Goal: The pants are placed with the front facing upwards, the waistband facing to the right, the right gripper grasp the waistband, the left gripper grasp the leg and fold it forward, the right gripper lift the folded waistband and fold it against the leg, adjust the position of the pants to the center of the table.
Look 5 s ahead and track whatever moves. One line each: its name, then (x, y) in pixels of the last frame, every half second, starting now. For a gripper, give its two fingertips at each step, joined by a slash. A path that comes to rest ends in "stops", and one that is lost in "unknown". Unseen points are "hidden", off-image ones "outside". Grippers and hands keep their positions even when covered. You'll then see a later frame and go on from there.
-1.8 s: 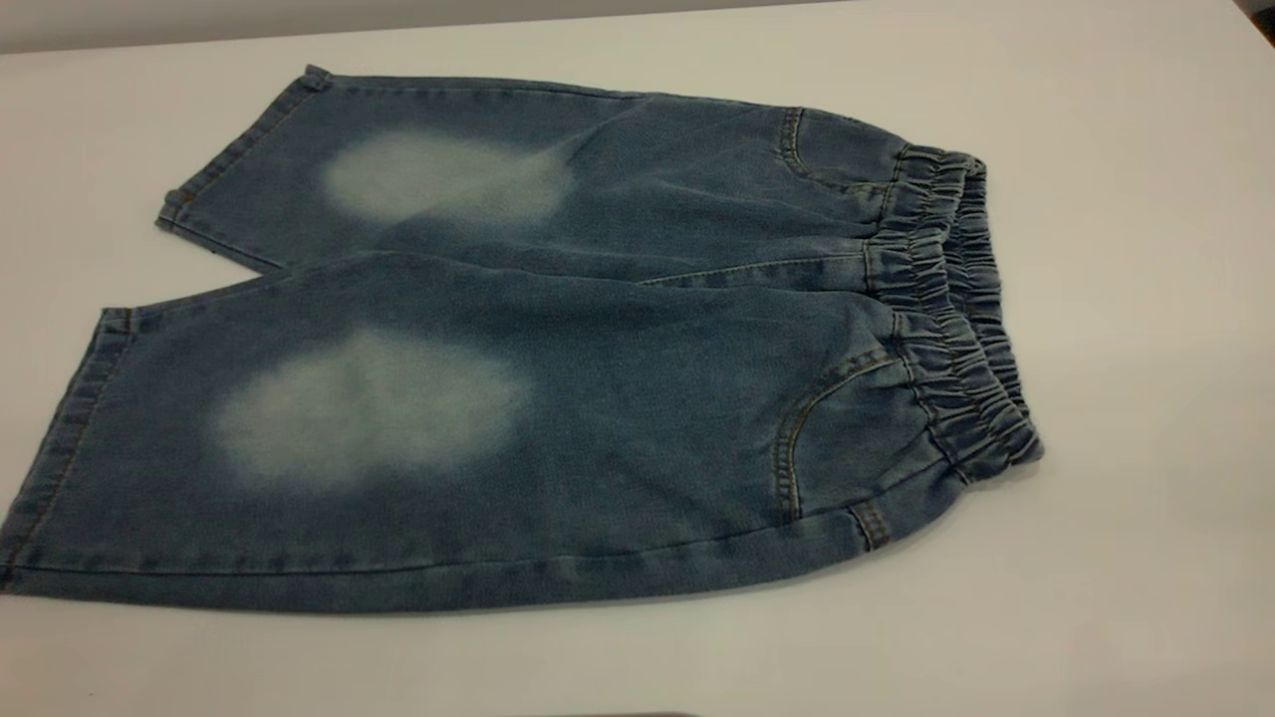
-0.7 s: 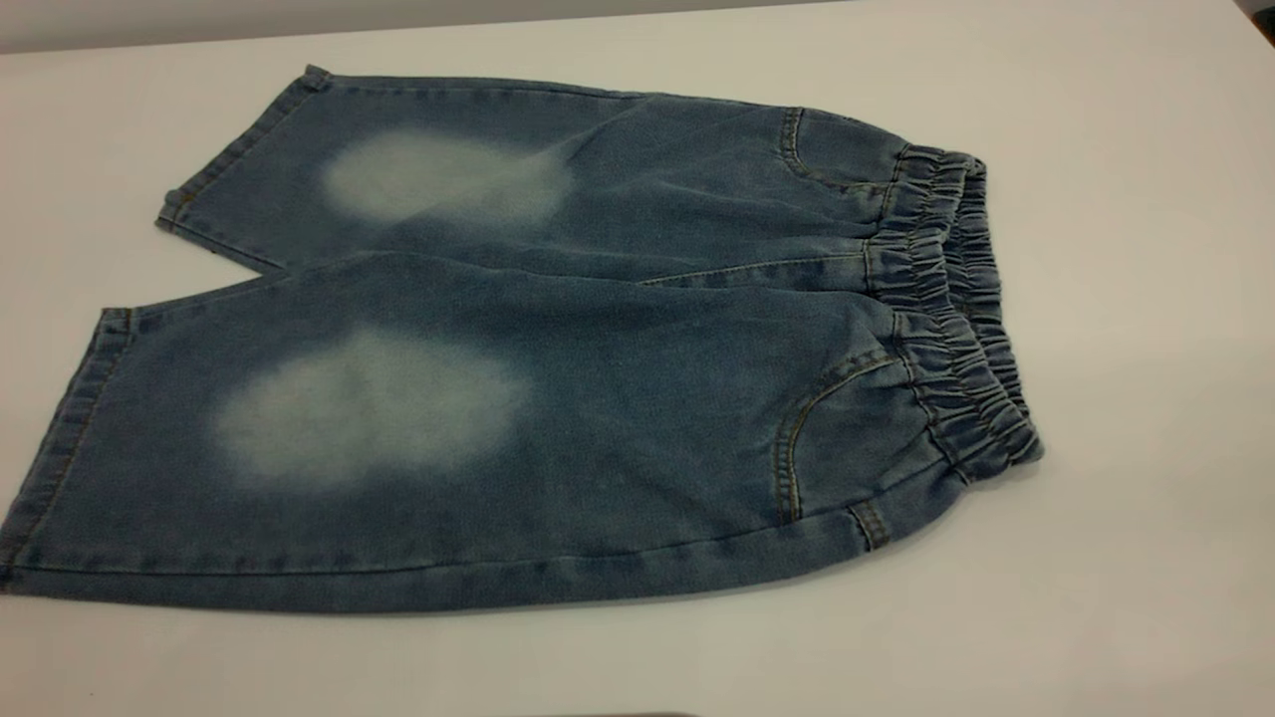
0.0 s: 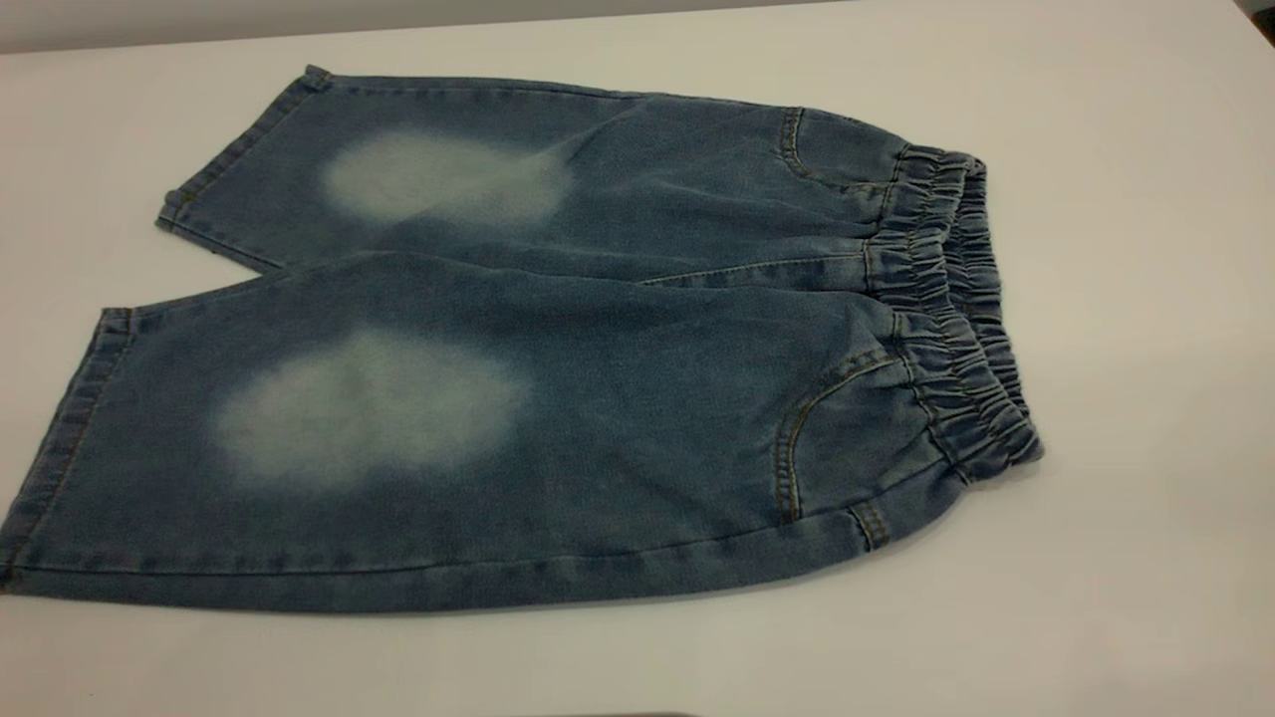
robot's left gripper: outside outside outside outside outside/(59, 169) (90, 261)/(161, 254) (181, 292)/(249, 297) (185, 278)/(254, 285) stops
robot's right gripper: outside outside outside outside outside (1091, 386)/(1186, 413) (982, 437)/(1058, 470) (972, 435)/(1039, 480) (964, 410)/(1023, 447) (952, 403)/(1009, 442) (961, 421)/(1021, 461)

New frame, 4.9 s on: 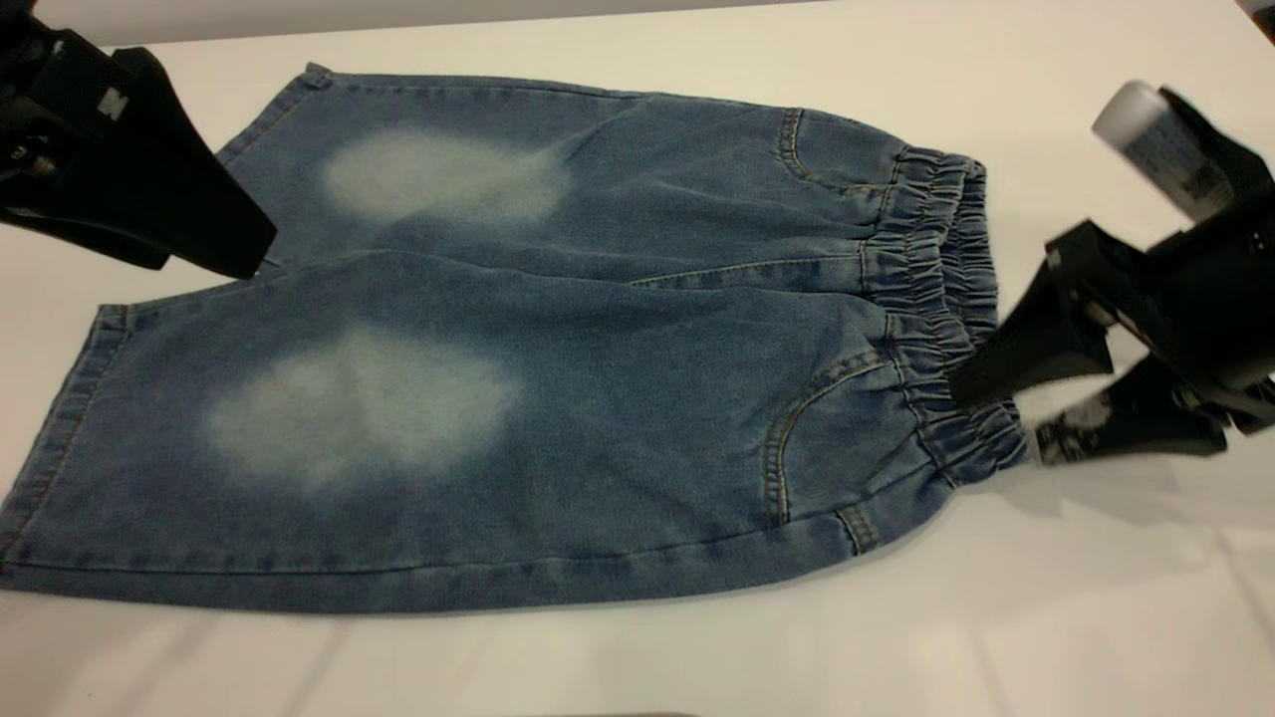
robot's left gripper: (185, 270)/(255, 276) (186, 270)/(256, 276) (186, 268)/(256, 274) (186, 267)/(256, 274) (186, 267)/(256, 274) (174, 269)/(243, 281) outside outside (25, 532)/(7, 620) (19, 559)/(7, 635) (22, 583)/(18, 606)
robot's right gripper: (956, 404)/(1014, 445) (965, 448)/(1026, 487) (930, 461)/(986, 504) (910, 411)/(959, 444) (875, 357)/(906, 384) (904, 393)/(910, 398) (880, 356)/(883, 359) stops

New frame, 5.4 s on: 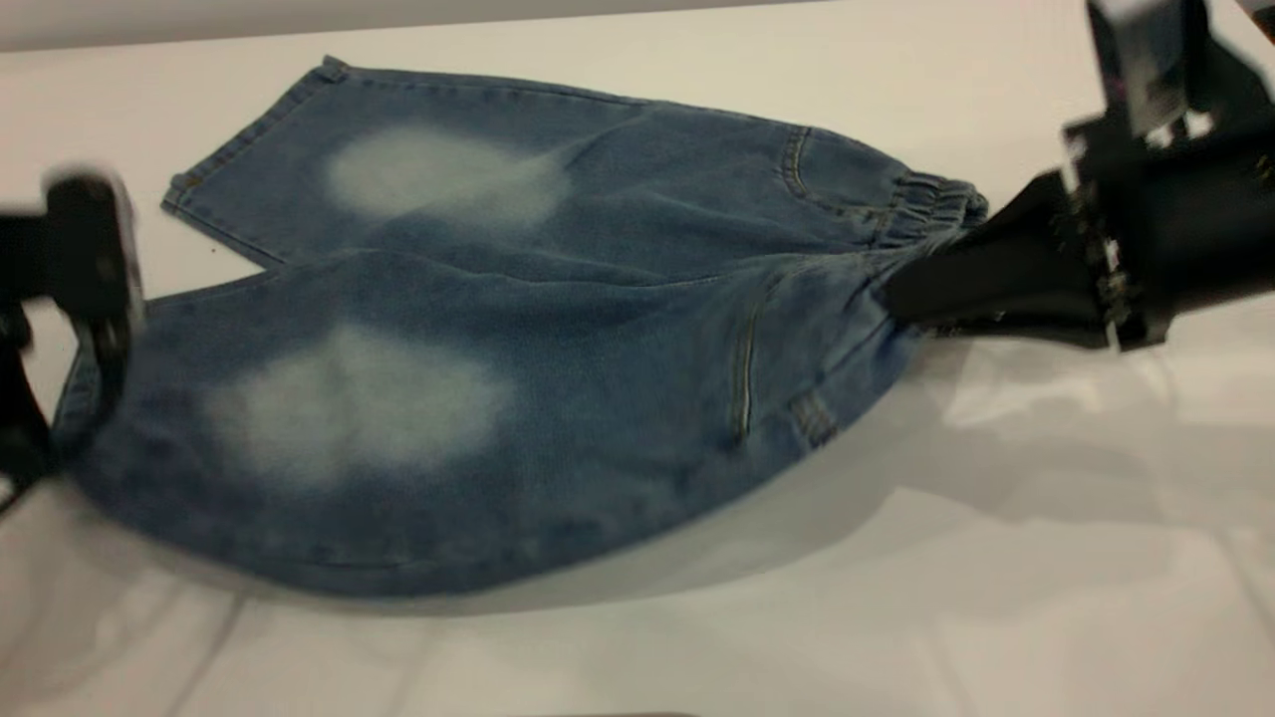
blue denim pants: (512, 329) (546, 293) (564, 283) (638, 273) (675, 273) (672, 260) (673, 256) (673, 253) (673, 253) (671, 250) (666, 242)
robot's left gripper: (36, 485)/(36, 493) outside (4, 112)/(10, 119) (237, 45)/(243, 49) (374, 84)/(379, 89) (378, 96)/(385, 101) (381, 84)/(410, 99) (380, 66)/(412, 81) (385, 31)/(418, 47) (415, 32)/(448, 49) (431, 57)/(464, 75)
robot's right gripper: (888, 308)/(890, 312) (974, 342)/(976, 349) (968, 274)/(971, 284) (1022, 290)/(1025, 298) (1029, 310)/(1032, 320) (1007, 258)/(1011, 271) (1019, 215)/(1032, 267) (948, 134)/(966, 206) (952, 322)/(1004, 399) (996, 370)/(1071, 453) (994, 321)/(1053, 394)

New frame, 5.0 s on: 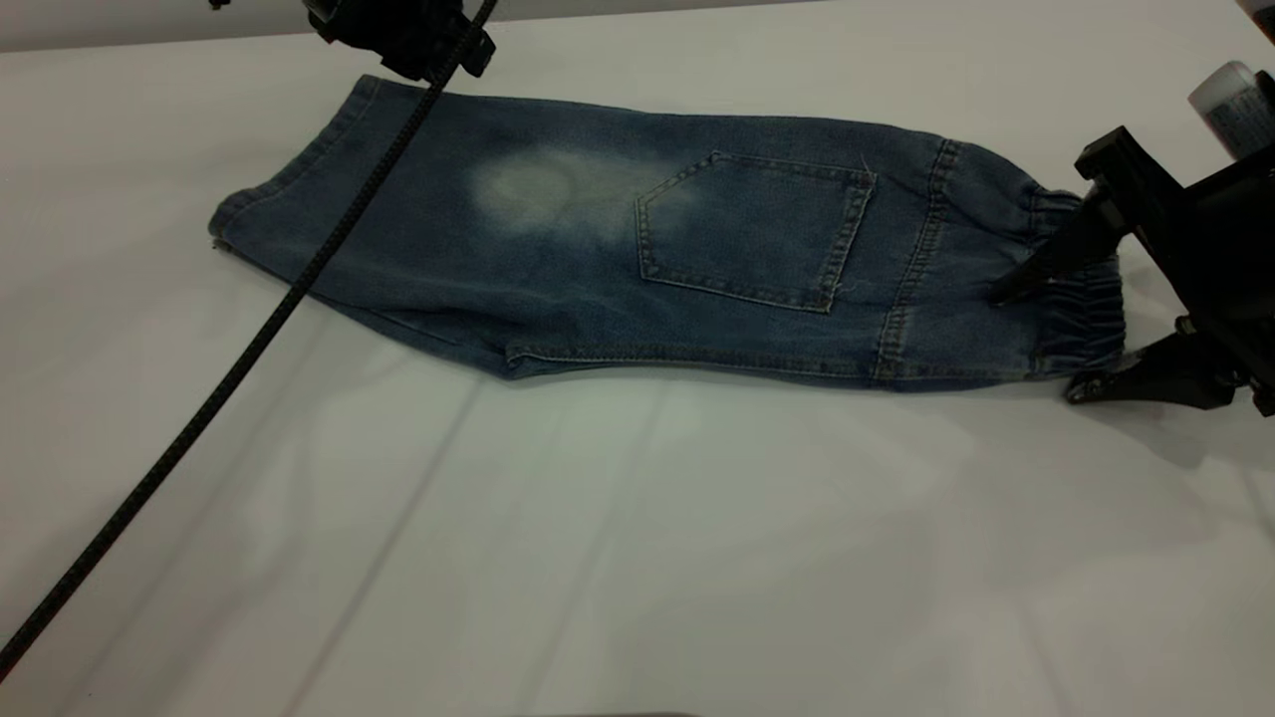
blue denim pants: (665, 241) (689, 229) (714, 218) (706, 208) (678, 199) (654, 192) (673, 199) (695, 210) (673, 231) (643, 244) (613, 257)
robot's left gripper: (432, 59)/(464, 77) (510, 92)/(542, 113) (662, 240)/(691, 264) (728, 256)/(758, 283) (558, 154)/(588, 180) (523, 269)/(552, 294) (642, 293)/(670, 321) (518, 118)/(552, 142) outside outside outside
robot's right gripper: (997, 321)/(1053, 390) (1040, 355)/(1048, 363) (1066, 73)/(1074, 81) outside outside outside outside outside outside (561, 69)/(572, 69) (442, 142)/(519, 131)

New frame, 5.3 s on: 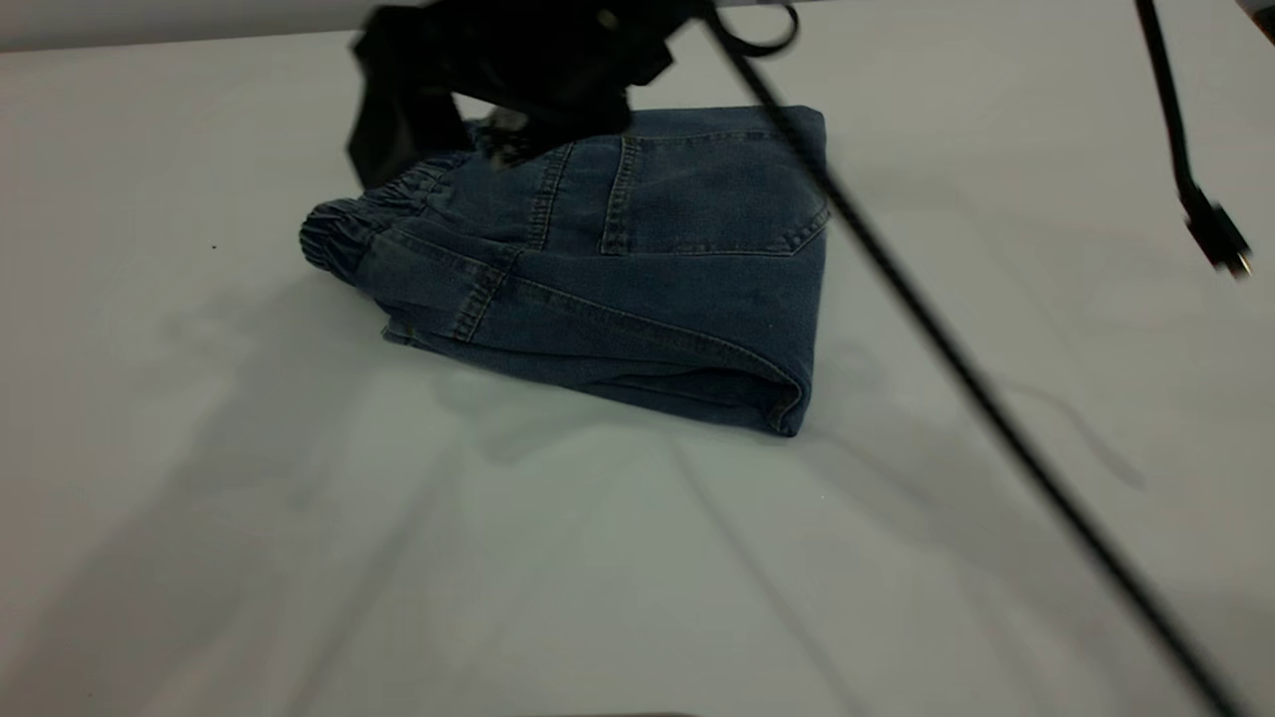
blue denim pants: (594, 265) (594, 265) (594, 265) (594, 265) (598, 268) (627, 275) (657, 278) stops
robot's right gripper: (379, 179)/(468, 170) (446, 101)/(540, 116) (395, 170)/(473, 203) (531, 276)/(594, 302) (539, 322)/(602, 343) (604, 368)/(673, 357) (628, 364)/(686, 325) outside outside outside outside

